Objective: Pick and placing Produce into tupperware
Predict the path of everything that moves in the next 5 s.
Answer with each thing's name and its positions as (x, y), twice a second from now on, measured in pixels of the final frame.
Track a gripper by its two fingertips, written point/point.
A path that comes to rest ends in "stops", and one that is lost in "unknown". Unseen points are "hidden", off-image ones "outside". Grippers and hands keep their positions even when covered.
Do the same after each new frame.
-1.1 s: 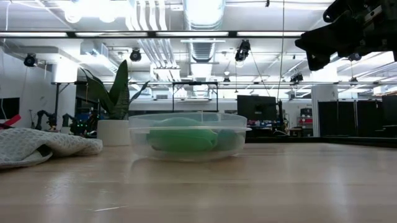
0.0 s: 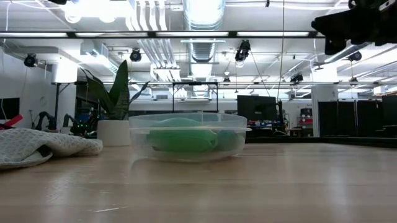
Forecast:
robot's left gripper: outside outside (97, 7)/(97, 7) (94, 27)/(94, 27) (90, 52)/(90, 52) (91, 58)/(91, 58) (91, 55)/(91, 55) stops
robot's right gripper: (312, 24)/(310, 26) (313, 58)/(313, 58) (312, 51)/(312, 51) (313, 52)/(313, 52) (312, 54)/(312, 54) stops

